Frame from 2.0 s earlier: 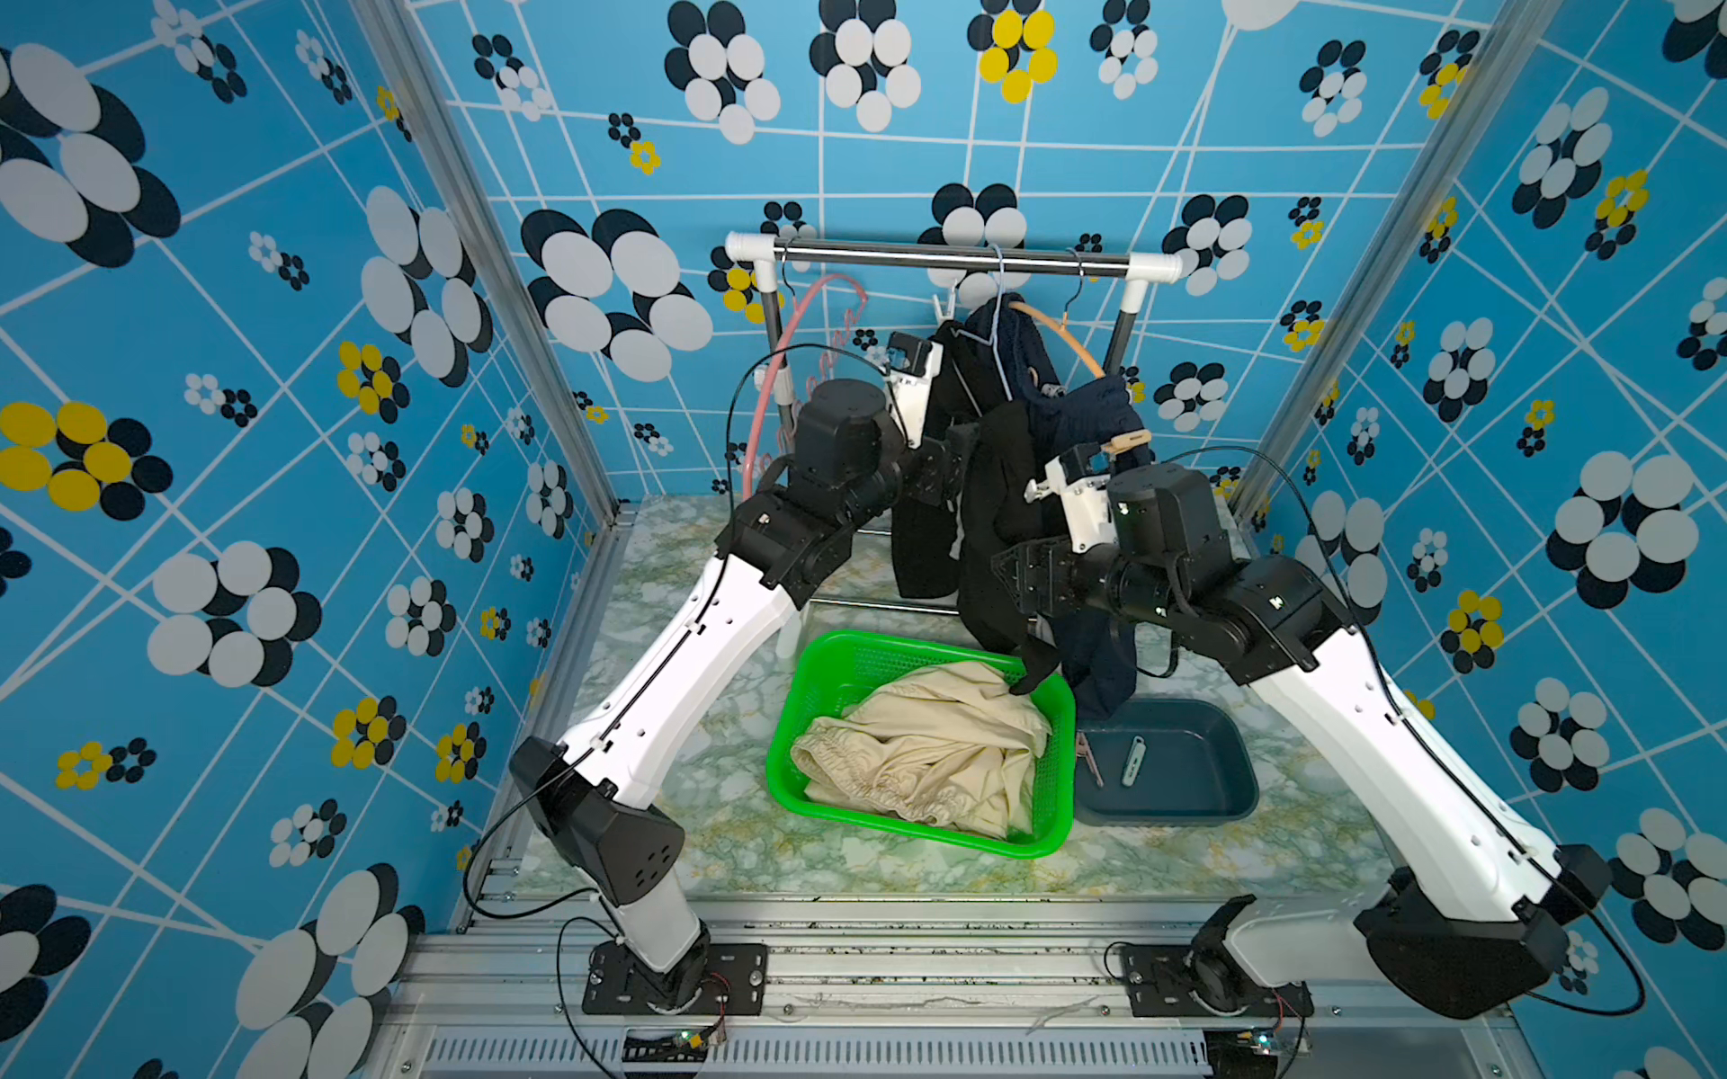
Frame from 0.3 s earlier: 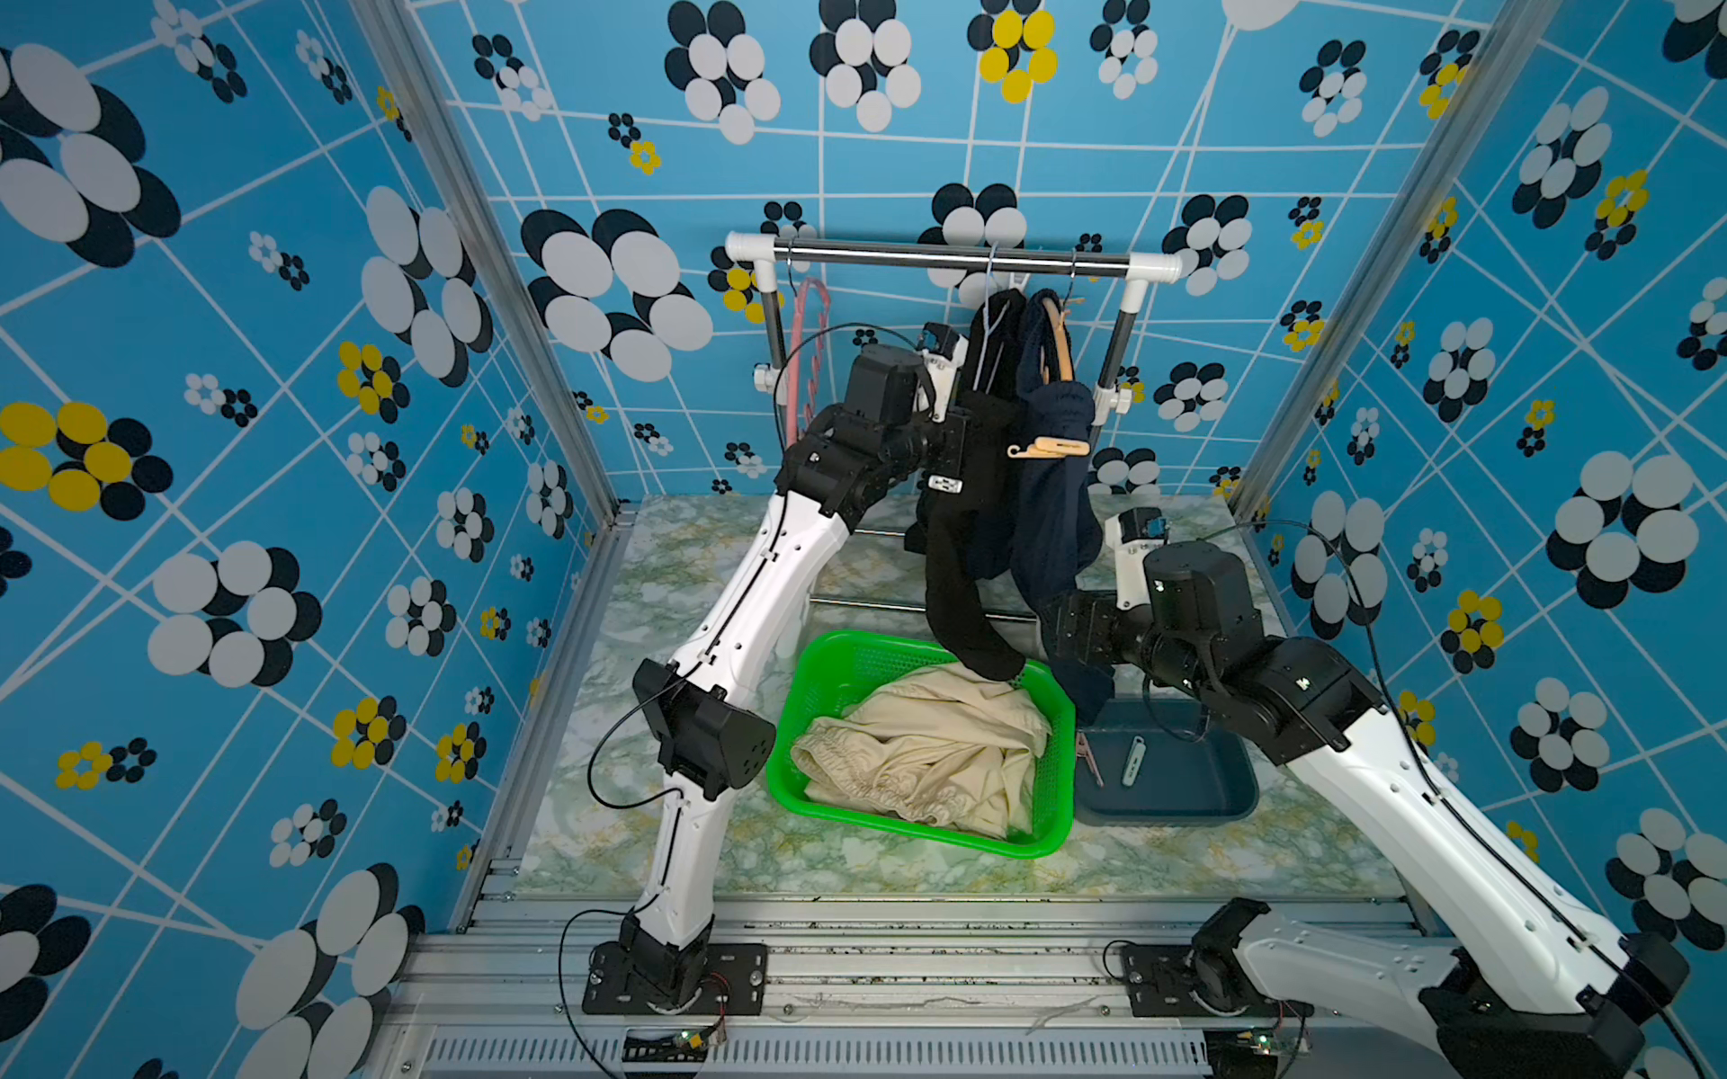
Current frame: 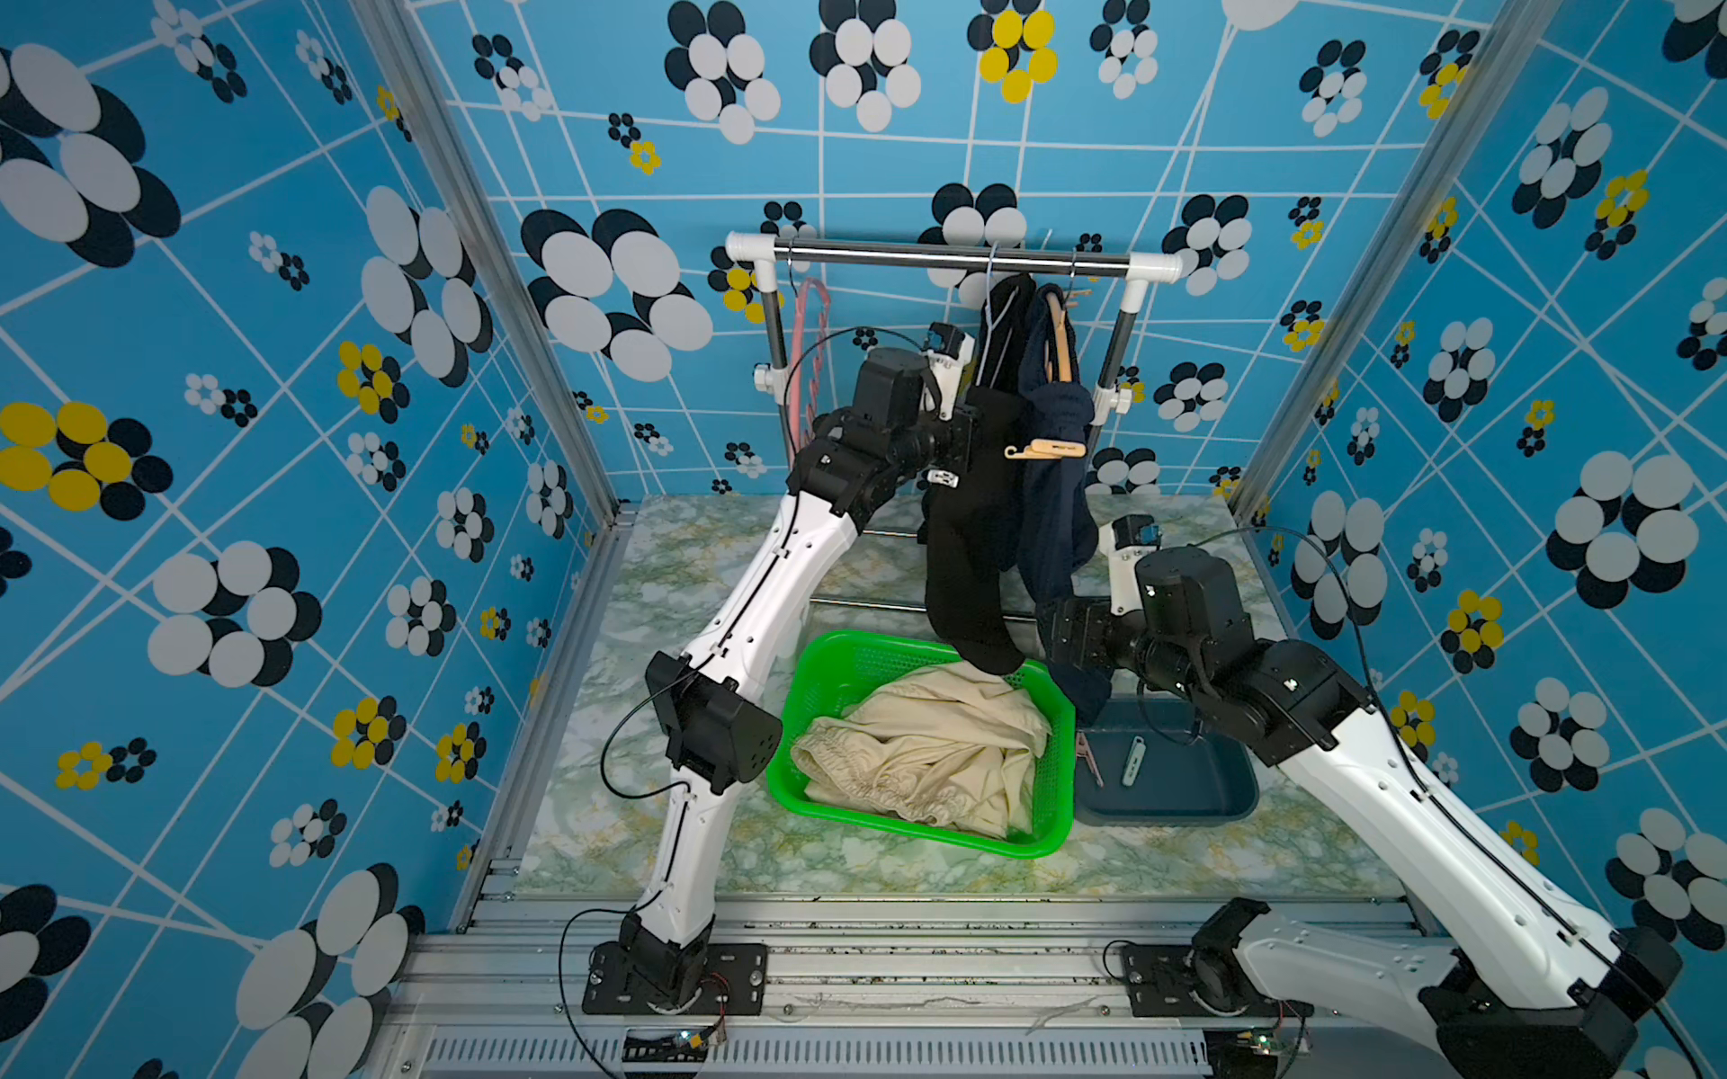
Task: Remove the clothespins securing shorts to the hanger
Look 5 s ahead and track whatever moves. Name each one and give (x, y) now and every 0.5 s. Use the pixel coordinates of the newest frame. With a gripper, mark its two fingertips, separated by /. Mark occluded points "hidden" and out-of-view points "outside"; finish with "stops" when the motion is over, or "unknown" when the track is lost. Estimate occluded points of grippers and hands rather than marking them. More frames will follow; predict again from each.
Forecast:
black shorts: (971, 496) (963, 485) (920, 469) (890, 493) (872, 524) (858, 544) (896, 578) (934, 612) (931, 643) (893, 701) (879, 738)
light blue wire hanger: (985, 353) (979, 339) (934, 310) (905, 357) (869, 419) (845, 451) (889, 479) (932, 507) (924, 542) (879, 624) (881, 667)
white clothespin: hidden hidden hidden hidden (948, 321) (940, 307) (1039, 343) (1137, 379) (1132, 422) (1063, 511) (1045, 584)
pale green clothespin: (942, 477) (919, 462) (872, 453) (837, 507) (792, 586) (734, 645) hidden hidden hidden (677, 828) (687, 817)
robot's left gripper: (975, 414)/(984, 416) (968, 396)/(973, 397) (912, 376)/(918, 377) (886, 427)/(892, 429) (840, 497)/(847, 500) (786, 527)/(794, 531) (734, 595)/(741, 601) (811, 604)/(817, 612) (851, 583)/(855, 590) (809, 692)/(813, 698) (811, 726)/(814, 732)
robot's right gripper: (1038, 610)/(1099, 608) (1051, 623)/(1112, 621) (1059, 627)/(1122, 626) (1059, 623)/(1123, 624) (1054, 624)/(1120, 625) (1061, 625)/(1135, 629) (1076, 621)/(1150, 626) (1088, 628)/(1162, 634) (1107, 638)/(1181, 644) (1053, 646)/(1119, 637) (1059, 650)/(1128, 629)

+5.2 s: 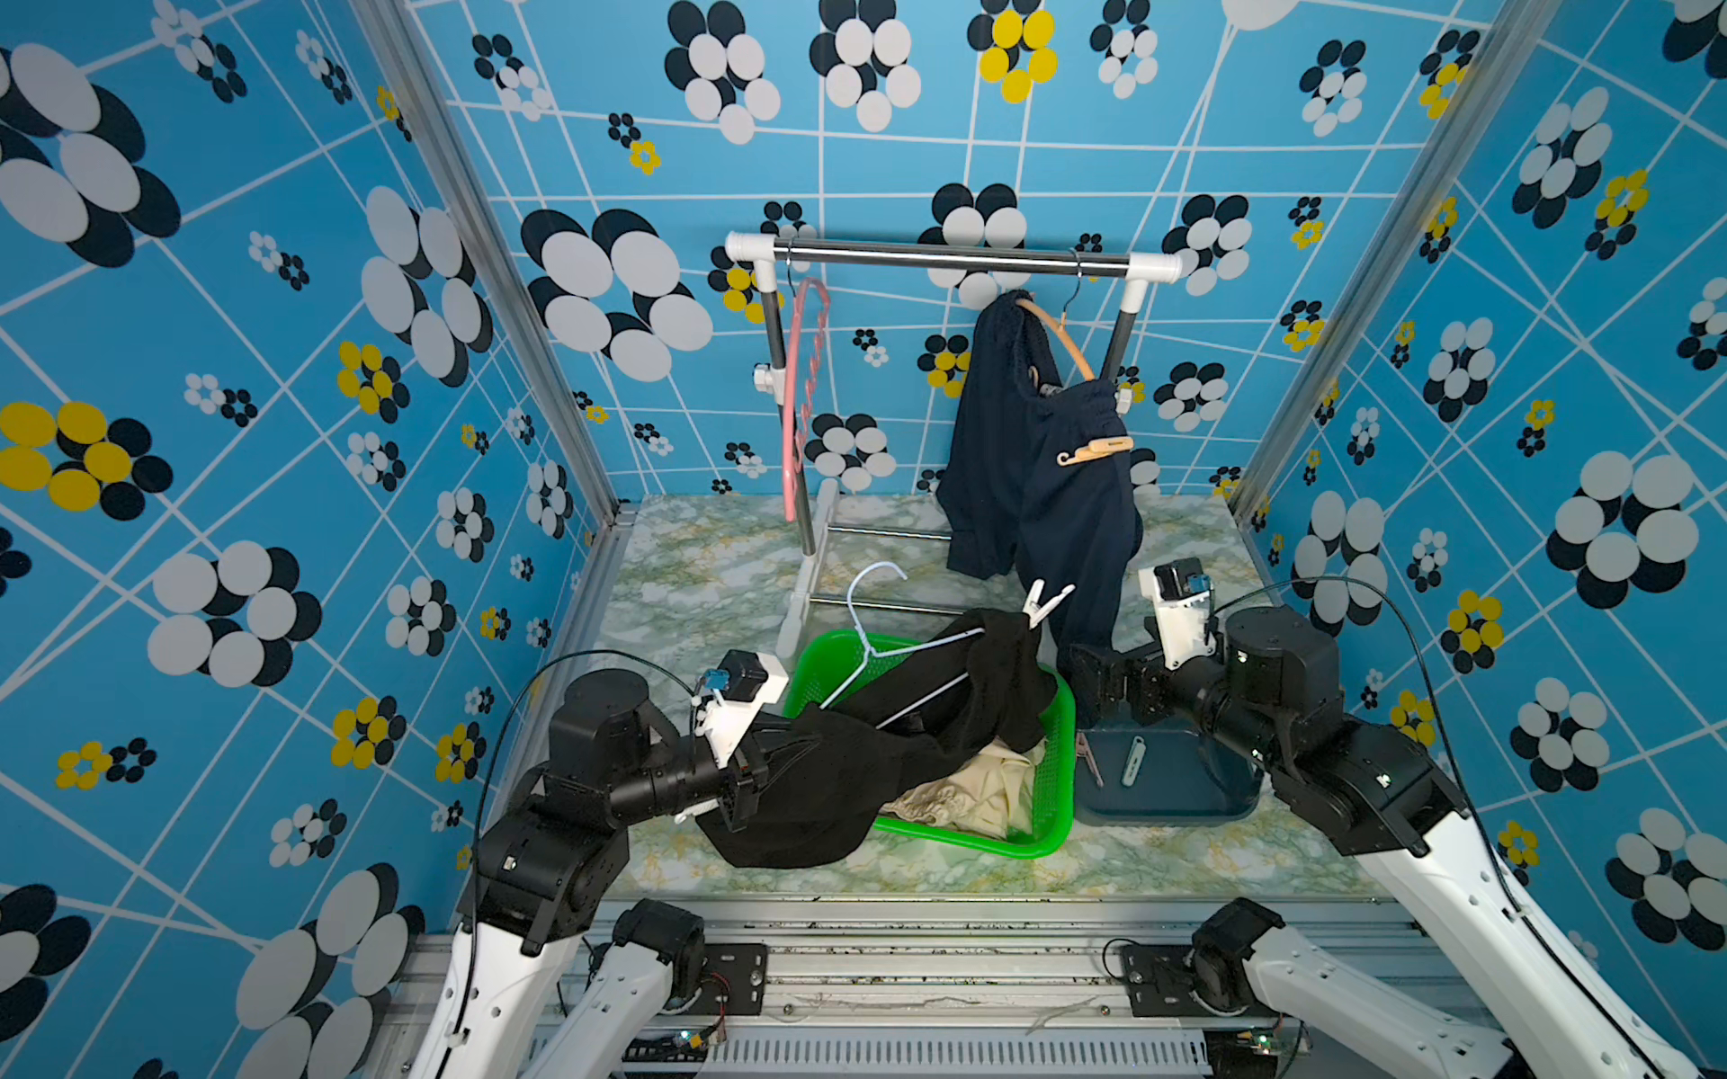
light blue wire hanger: (888, 672) (892, 674) (898, 682) (905, 688) (907, 677) (909, 675) (916, 679) (913, 676) (906, 670) (888, 656) (878, 633)
white clothespin: (1042, 604) (1053, 608) (1069, 619) (1081, 626) (1090, 615) (1093, 612) (1088, 617) (1090, 614) (1102, 603) (1134, 599) (1110, 718)
robot's left gripper: (817, 729)/(821, 735) (819, 728)/(822, 734) (822, 737)/(825, 744) (826, 745)/(829, 752) (830, 734)/(832, 741) (832, 735)/(834, 742) (832, 734)/(834, 740) (832, 734)/(834, 740) (827, 730)/(829, 736) (812, 716)/(815, 721) (810, 689)/(814, 695)
robot's right gripper: (1073, 649)/(1143, 623) (1074, 643)/(1133, 615) (1055, 666)/(1094, 623) (1044, 661)/(1070, 607) (1050, 647)/(1062, 595) (1048, 628)/(1054, 585) (1050, 605)/(1052, 590) (1050, 591)/(1052, 583) (1064, 577)/(1068, 571) (1131, 563)/(1139, 561) (1136, 700)/(1144, 702)

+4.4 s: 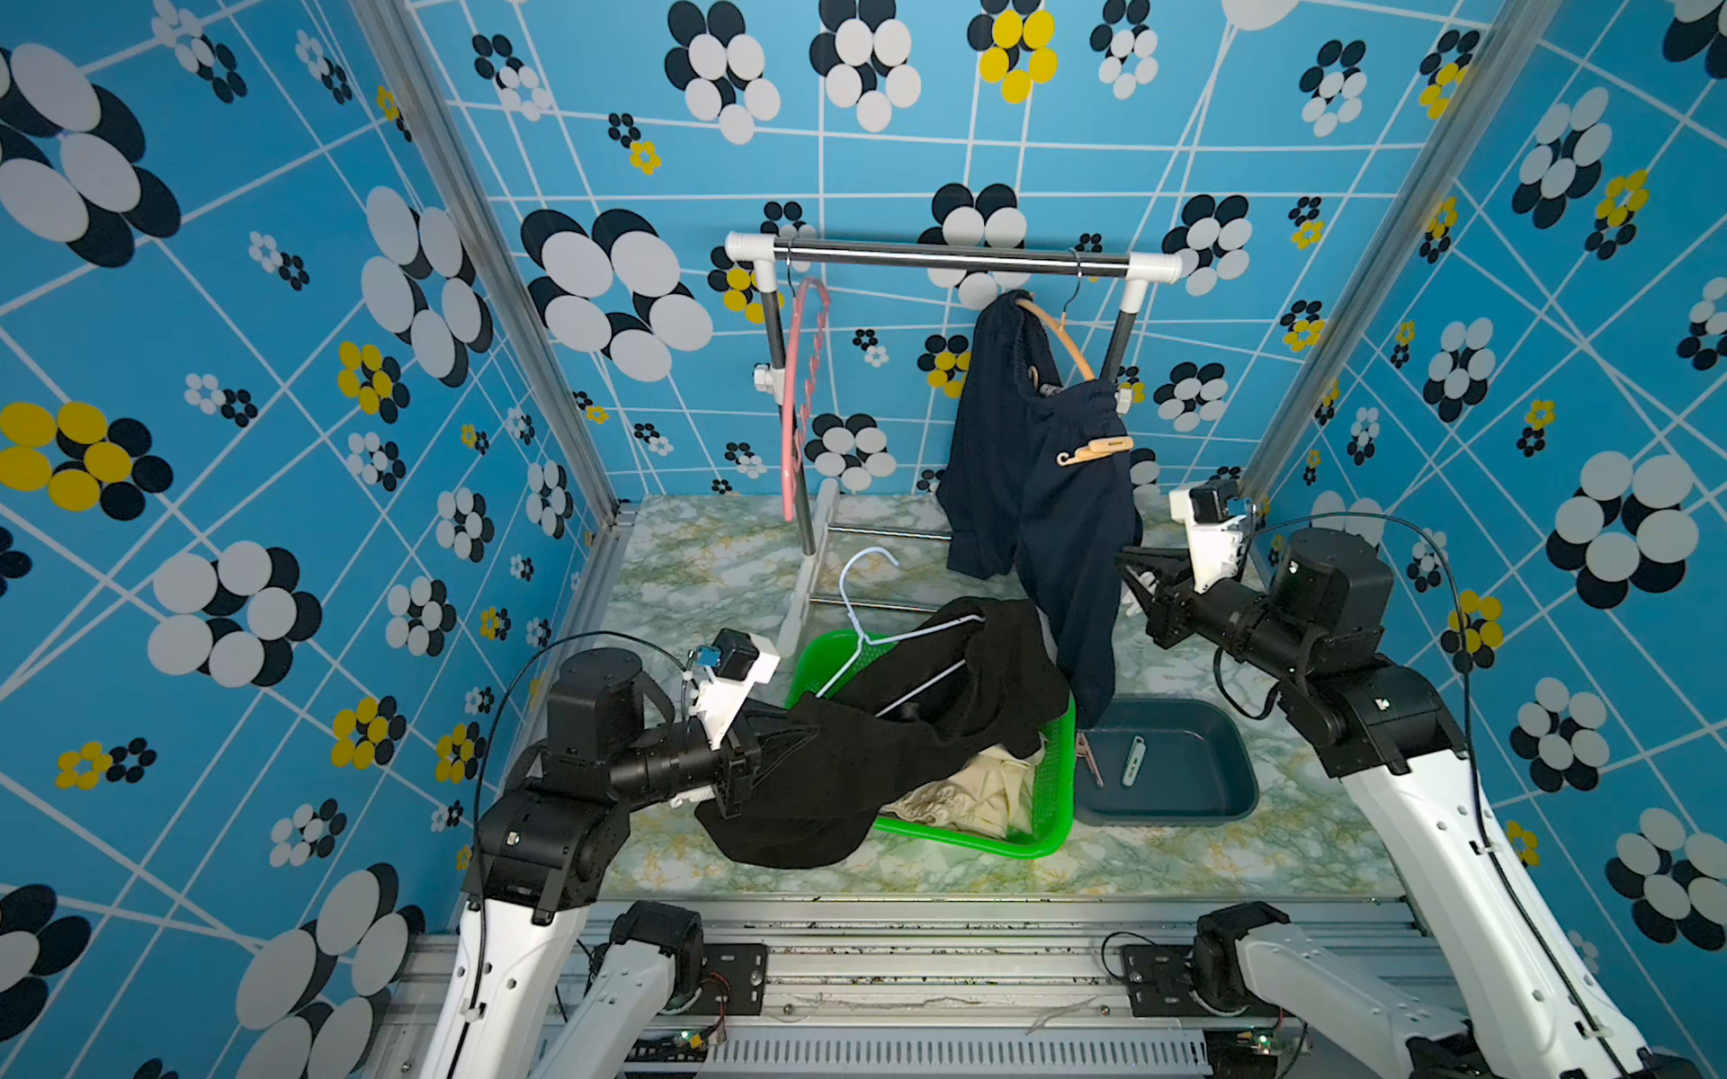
black shorts: (885, 736) (878, 723) (874, 712) (879, 696) (907, 639) (901, 670) (894, 701) (895, 713) stops
light blue wire hanger: (890, 661) (880, 637) (880, 615) (901, 584) (955, 515) (960, 558) (965, 601) (973, 616) (975, 629) stops
white clothespin: (1139, 575) (1115, 694) (1097, 771) stops
pale green clothespin: (691, 796) (687, 787) (687, 771) (697, 728) (729, 620) (756, 652) (782, 684) (794, 693) (804, 678) (813, 661) (815, 661)
robot's left gripper: (814, 721)/(818, 726) (810, 690)/(814, 696) (809, 692)/(813, 698) (818, 649)/(821, 655) (860, 558)/(863, 564) (899, 621)/(902, 627) (900, 645)/(903, 650) (912, 654)/(916, 660) (909, 640)/(923, 663) (807, 611)/(864, 672) (796, 644)/(841, 694)
robot's right gripper: (1114, 559)/(1122, 555) (1142, 669)/(1150, 670) (1114, 735)/(1135, 745) (1118, 697)/(1149, 711) (1081, 643)/(1111, 643) (1028, 597)/(1057, 587) (983, 581)/(1014, 563) (963, 567)/(986, 553) (970, 571)/(972, 569) (980, 583)/(982, 581) (981, 583)/(983, 582)

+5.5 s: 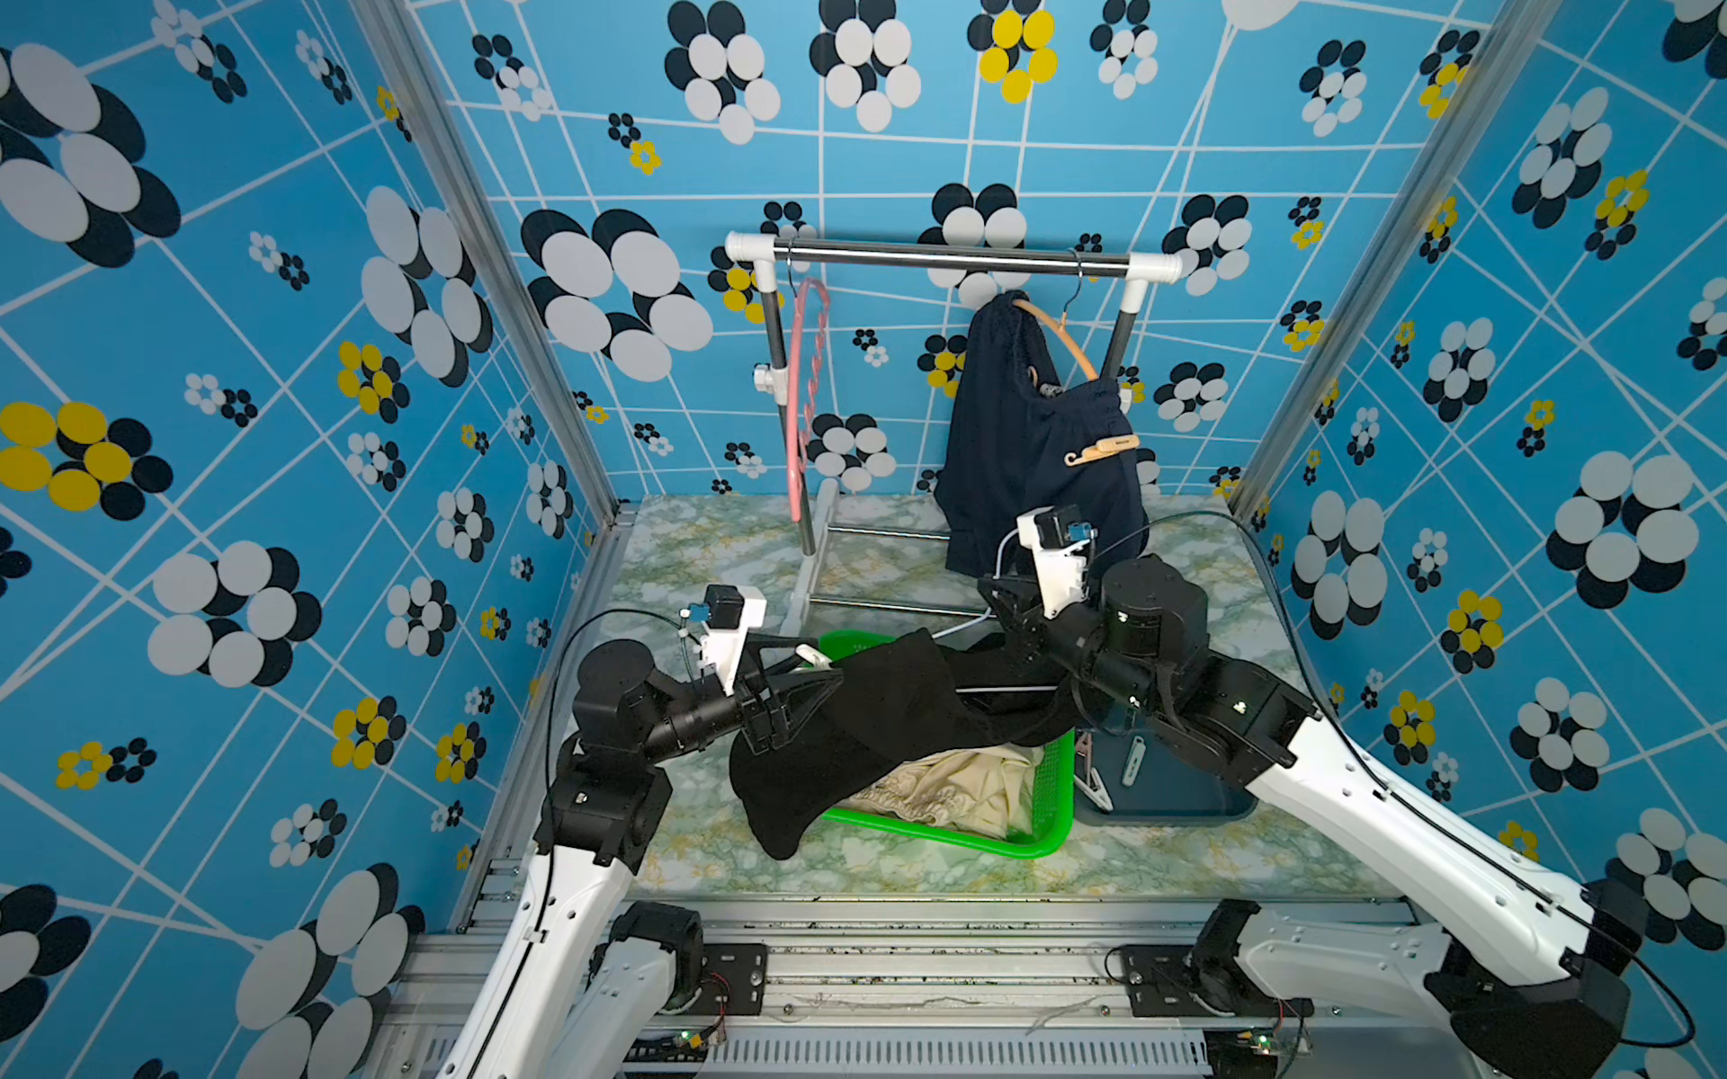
black shorts: (899, 723) (899, 723) (899, 721) (899, 720) (910, 724) (930, 730) (935, 721) (932, 729) (928, 745) stops
light blue wire hanger: (977, 642) (977, 642) (977, 646) (983, 647) (1008, 650) (1043, 655) (1033, 639) (991, 653) (960, 687) stops
pale green clothespin: (812, 661) (815, 666) (813, 668) (808, 663) (796, 656) (778, 649) (768, 644) (764, 642) (794, 657) (844, 669) (890, 678)
robot's left gripper: (818, 645)/(841, 674) (817, 650)/(830, 667) (812, 649)/(819, 656) (794, 638)/(802, 643) (785, 628)/(793, 632) (771, 625)/(780, 628) (754, 627)/(764, 629) (744, 623)/(755, 626) (770, 637)/(779, 639) (842, 650)/(850, 651) (892, 657)/(898, 663)
robot's right gripper: (980, 583)/(982, 582) (979, 585)/(981, 584) (976, 588)/(978, 587) (983, 586)/(985, 585) (1019, 601)/(1022, 600) (1045, 602)/(1048, 601) (1090, 551)/(1093, 550) (962, 589)/(964, 588) (923, 620)/(925, 619) (920, 639)/(946, 631) (920, 678)/(943, 654)

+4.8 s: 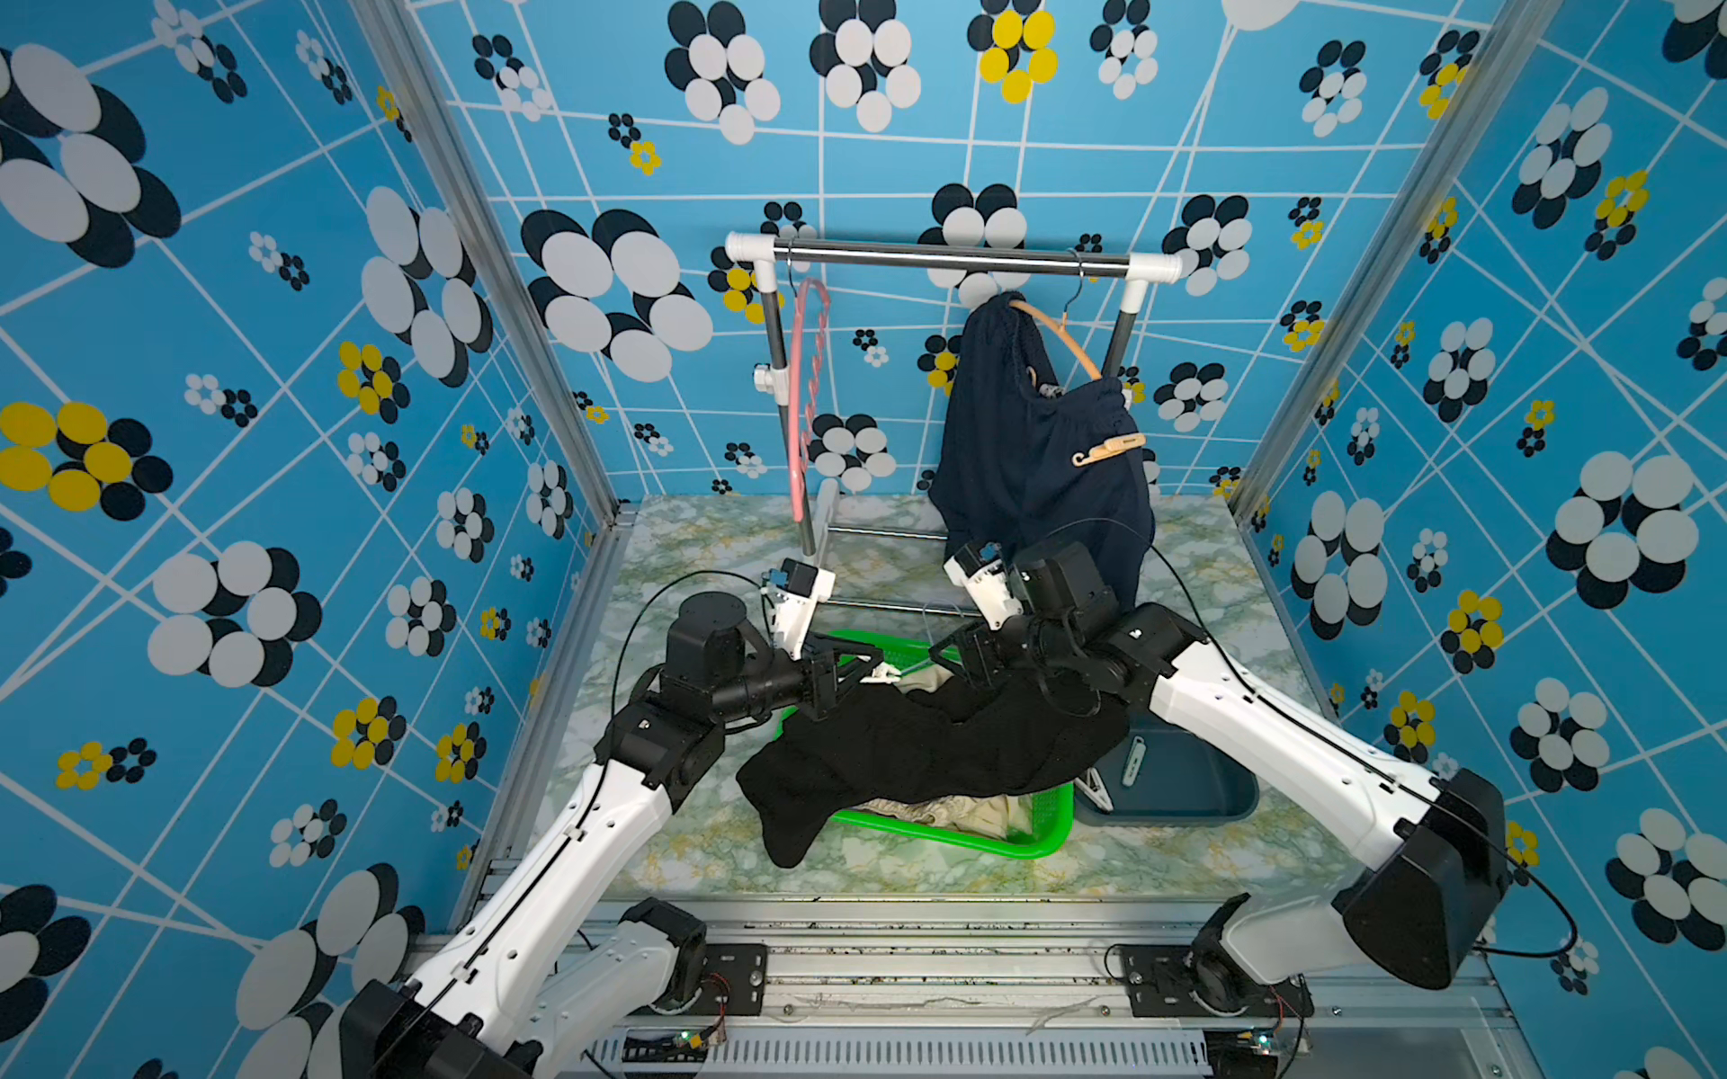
pale green clothespin: (877, 672) (904, 682) (910, 684) (912, 687) (959, 667) (1111, 710) (1136, 758) hidden hidden hidden hidden
robot's left gripper: (875, 652)/(882, 656) (905, 660)/(909, 669) (923, 673)/(927, 682) (927, 666)/(930, 675) (902, 616)/(938, 668) (894, 612)/(942, 629) (911, 611)/(949, 611) (931, 615)/(961, 608) (939, 619)/(963, 612) (944, 622)/(966, 615) (955, 604)/(958, 603)
robot's right gripper: (931, 655)/(956, 639) (918, 709)/(930, 680) (926, 702)/(931, 671) (918, 697)/(918, 692) (954, 677)/(958, 671) (1112, 714)/(1121, 714) (1167, 763)/(1176, 766) (1159, 755)/(1168, 758) (1151, 751)/(1159, 754) (1140, 749)/(1158, 756) (1136, 745)/(1155, 753)

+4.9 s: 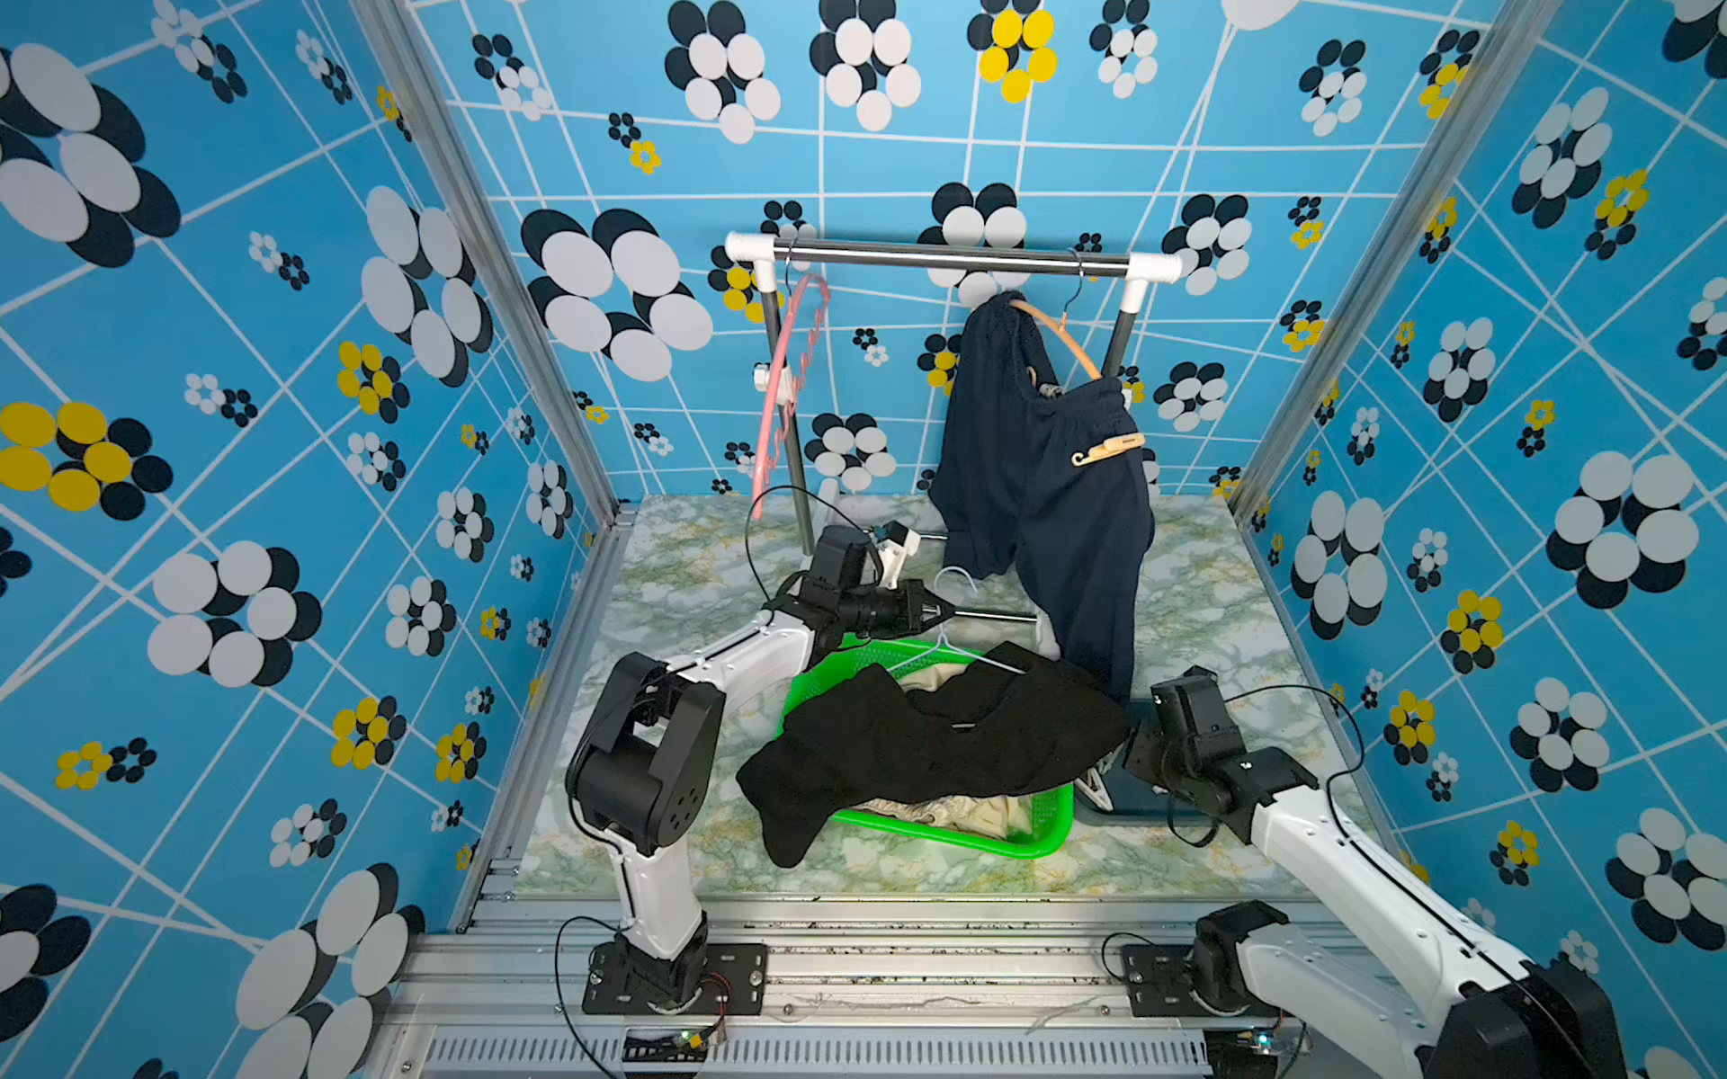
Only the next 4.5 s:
black shorts: (928, 745) (925, 742) (920, 738) (912, 720) stops
light blue wire hanger: (950, 664) (936, 659) (921, 655) (898, 639) (895, 635) (890, 636) (888, 640) (899, 637) (917, 629) (925, 631)
robot's left gripper: (952, 612)/(955, 611) (946, 593)/(949, 593) (919, 602)/(923, 604) (890, 591)/(895, 594) (887, 595)/(891, 598) (885, 594)/(889, 597) (887, 599)/(891, 601) (879, 601)/(883, 603) (867, 623)/(871, 626) (867, 628)/(871, 631)
robot's right gripper: (1137, 746)/(1156, 755) (1133, 741)/(1154, 750) (1118, 713)/(1145, 723) (1088, 688)/(1111, 691) (1007, 686)/(1041, 685) (960, 661)/(1009, 660) (946, 633)/(999, 633) (1003, 617)/(1005, 617) (1056, 599)/(1060, 599) (1072, 613)/(1075, 613)

